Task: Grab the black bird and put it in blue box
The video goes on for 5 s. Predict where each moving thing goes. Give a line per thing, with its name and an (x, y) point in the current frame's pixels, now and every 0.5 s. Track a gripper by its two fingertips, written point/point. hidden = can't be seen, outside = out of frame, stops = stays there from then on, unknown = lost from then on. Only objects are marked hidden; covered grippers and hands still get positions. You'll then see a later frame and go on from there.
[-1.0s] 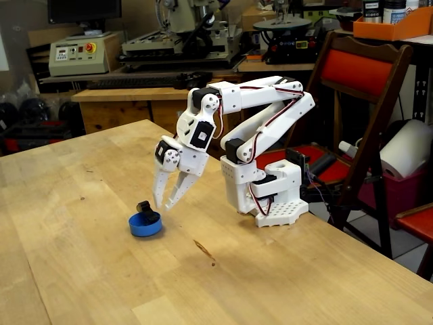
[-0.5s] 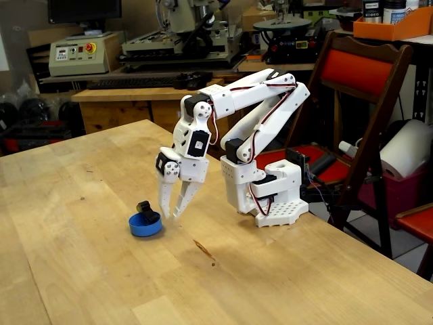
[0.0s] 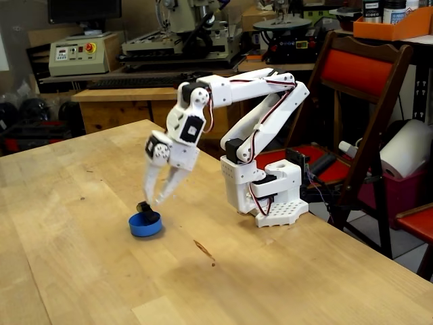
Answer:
white robot gripper: (150, 203)/(157, 204) (142, 165)/(150, 169) (148, 158)/(154, 163) (156, 167)/(160, 173) (168, 197)/(174, 201) (173, 206)/(179, 209) (173, 206)/(179, 209) (177, 210)/(183, 212) (178, 211)/(183, 213) (181, 217)/(187, 219) (190, 230)/(196, 231)

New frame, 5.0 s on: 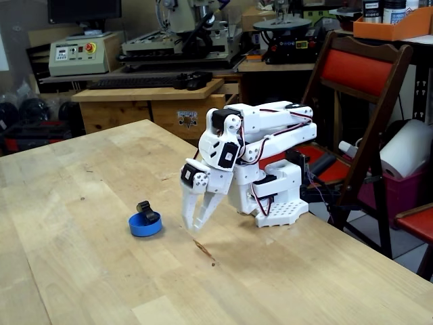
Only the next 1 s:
white robot gripper: (190, 230)/(196, 231) (186, 227)/(191, 228) (181, 224)/(186, 226)

